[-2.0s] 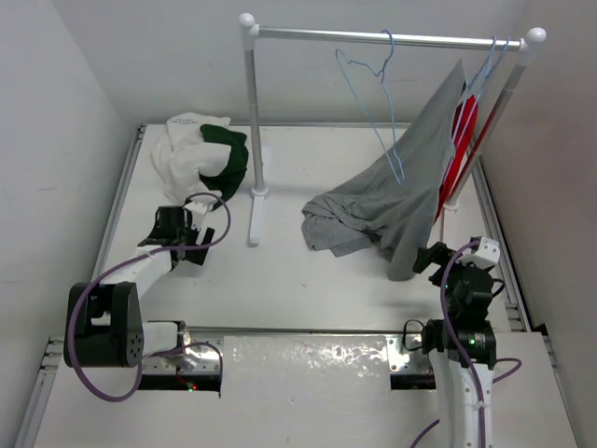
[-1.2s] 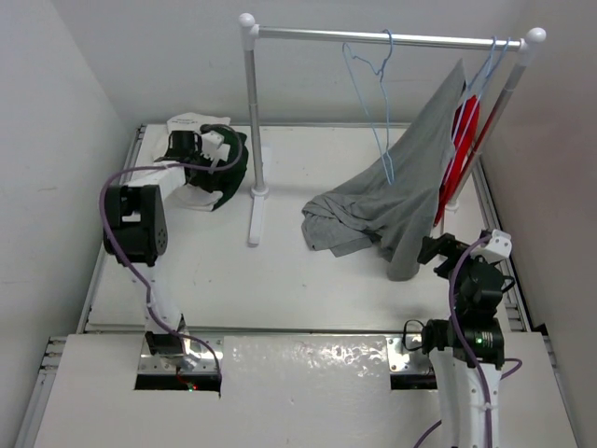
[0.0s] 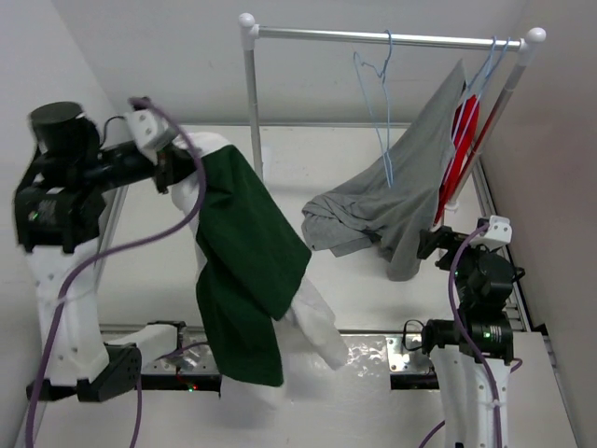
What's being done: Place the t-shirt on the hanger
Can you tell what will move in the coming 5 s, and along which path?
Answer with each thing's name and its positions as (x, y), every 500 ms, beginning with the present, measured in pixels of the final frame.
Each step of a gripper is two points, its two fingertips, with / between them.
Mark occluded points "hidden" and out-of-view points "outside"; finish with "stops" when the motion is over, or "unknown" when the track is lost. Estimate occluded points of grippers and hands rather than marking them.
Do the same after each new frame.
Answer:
white and green t-shirt: (254, 261) (265, 262) (261, 262) (258, 262) (255, 261) (255, 261) (255, 261) (254, 260) (262, 264) (280, 273) (284, 276)
robot's left gripper: (212, 146)/(214, 151) (216, 185)/(230, 199) (220, 224)/(236, 243) (205, 227)/(207, 228) (183, 228)/(185, 229) (174, 231)/(177, 232) (184, 211)/(201, 220) (204, 231)/(206, 232) (198, 211)/(200, 212) (223, 217)/(223, 219) (242, 227)/(243, 229)
robot's right gripper: (423, 230)/(459, 236) (406, 231)/(439, 232) (393, 233)/(423, 224) (396, 212)/(427, 189) (372, 173)/(394, 149) (265, 203)/(282, 175) (239, 224)/(253, 208) (267, 213)/(268, 213) (302, 211)/(303, 211) (334, 246)/(353, 228) (276, 243)/(286, 231)

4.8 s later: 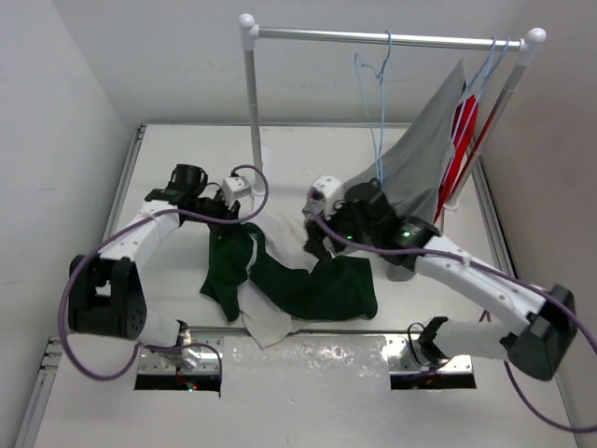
robot's left gripper: (243, 229)/(244, 231) (239, 222)/(242, 225) (229, 212)/(236, 220) (233, 212)/(242, 222) (264, 207)/(273, 224) (256, 211)/(258, 212) (252, 209)/(253, 210) (249, 212)/(250, 213) stops
robot's right gripper: (304, 246)/(322, 226) (254, 256)/(268, 243) (258, 251)/(262, 248) (277, 231)/(279, 230) (299, 225)/(300, 225) (303, 222)/(304, 221) (296, 240)/(314, 223) (309, 197)/(323, 182) (368, 82)/(401, 72) (380, 99)/(390, 96) (385, 91)/(386, 91)

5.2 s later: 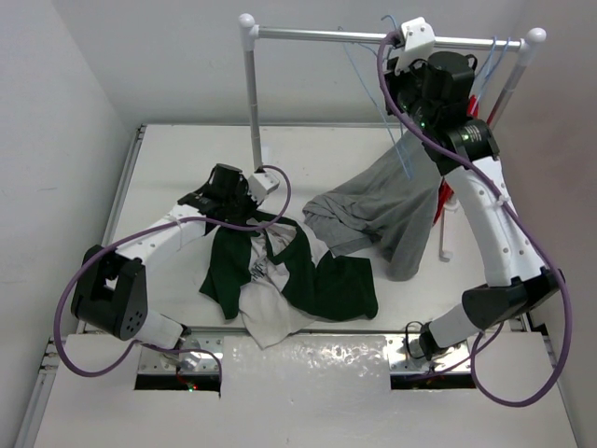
blue wire hanger: (382, 96) (356, 173) (326, 231) (313, 233) (311, 236) (310, 238) (305, 251) (302, 249) stops
robot's left gripper: (250, 214)/(251, 215) (250, 208)/(252, 209) (252, 201)/(253, 202) (253, 204)/(254, 205) (264, 211)/(265, 213) (285, 214)/(285, 216) (283, 225)/(284, 242) (242, 210)/(253, 237) (225, 253)/(229, 258) (195, 257)/(200, 265) (228, 196)/(238, 216)
robot's right gripper: (384, 83)/(385, 83) (357, 166)/(357, 166) (330, 226)/(331, 226) (313, 231)/(313, 231) (304, 236)/(304, 235) (300, 237)/(300, 236) (298, 253)/(298, 252) (298, 249)/(298, 248) stops

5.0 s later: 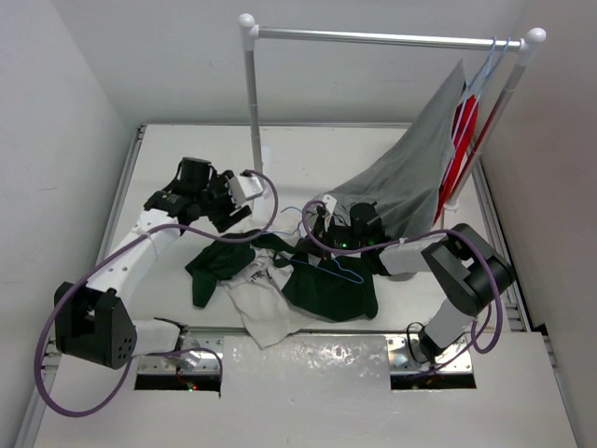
white and green t-shirt: (281, 279) (281, 279) (281, 279) (282, 283) (282, 284) (281, 282) (281, 278) (280, 275) (280, 274) (280, 273) (279, 267)
blue wire hanger: (300, 247) (300, 247) (301, 247) (301, 248) (298, 247) (296, 234) (292, 220) (288, 213) (283, 212) (276, 209) (278, 207)
robot's left gripper: (231, 198)/(241, 219) (254, 221)/(256, 237) (262, 240)/(262, 242) (263, 243)/(263, 245) (277, 236)/(276, 240) (277, 233)/(277, 236) (254, 216)/(255, 218) (248, 212)/(250, 213) (248, 210)/(250, 212) (238, 217)/(239, 219) (232, 217)/(234, 219)
robot's right gripper: (295, 247)/(295, 246) (295, 247)/(295, 246) (296, 246)/(296, 245) (296, 243)/(296, 242) (290, 240)/(290, 239) (290, 237)/(294, 227) (295, 195)/(323, 177) (295, 230)/(306, 227) (276, 249)/(287, 247) (321, 227)/(322, 227) (337, 208)/(337, 208)

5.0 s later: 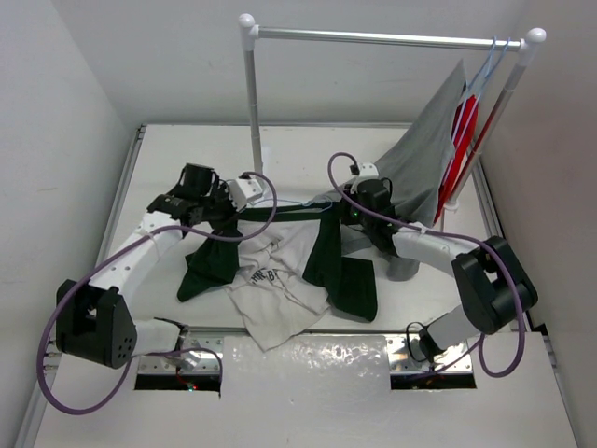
blue wire hanger: (278, 207) (275, 209) (278, 215) (284, 219) (287, 219) (289, 226) (291, 234) (291, 227) (315, 213) (316, 211) (321, 209)
robot's left gripper: (233, 216)/(234, 219) (238, 209)/(239, 212) (258, 213)/(259, 216) (270, 222)/(271, 225) (263, 222)/(265, 225) (267, 227)/(268, 230) (269, 234)/(269, 237) (259, 217)/(261, 223) (246, 211)/(255, 234) (259, 224)/(260, 226) (228, 203)/(231, 205)
robot's right gripper: (338, 207)/(338, 207) (339, 206)/(339, 205) (319, 218)/(320, 218) (296, 230)/(310, 203) (301, 226)/(303, 221) (301, 232)/(304, 219) (299, 234)/(302, 217) (314, 229)/(315, 229) (335, 220)/(335, 220) (335, 221)/(336, 221) (340, 221)/(340, 221)

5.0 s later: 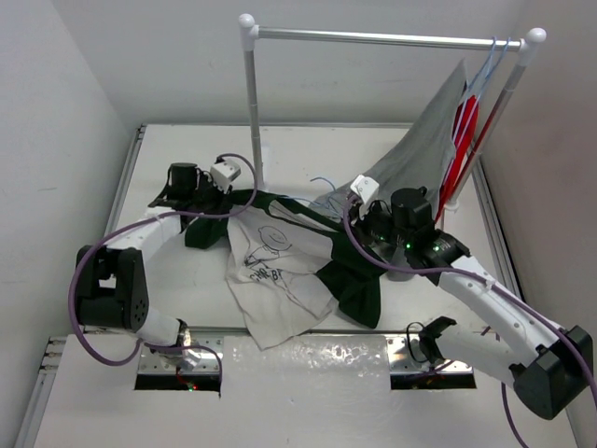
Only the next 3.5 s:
white and green t-shirt: (285, 259) (290, 255) (300, 239) (368, 191) (355, 192) stops
blue wire hanger: (321, 209) (314, 200) (320, 166) (393, 97) (402, 88) (412, 93) stops
robot's left gripper: (228, 203)/(231, 205) (234, 187)/(238, 192) (247, 183)/(254, 193) (234, 168)/(243, 177) (232, 170)/(241, 179) (231, 178)/(240, 186) (221, 186)/(230, 193) (198, 194)/(206, 198)
robot's right gripper: (340, 221)/(340, 221) (332, 214)/(332, 213) (339, 179)/(340, 179) (408, 116)/(409, 115) (414, 97)/(415, 97) (411, 101)/(424, 101) (386, 145)/(426, 130) (317, 236)/(338, 214)

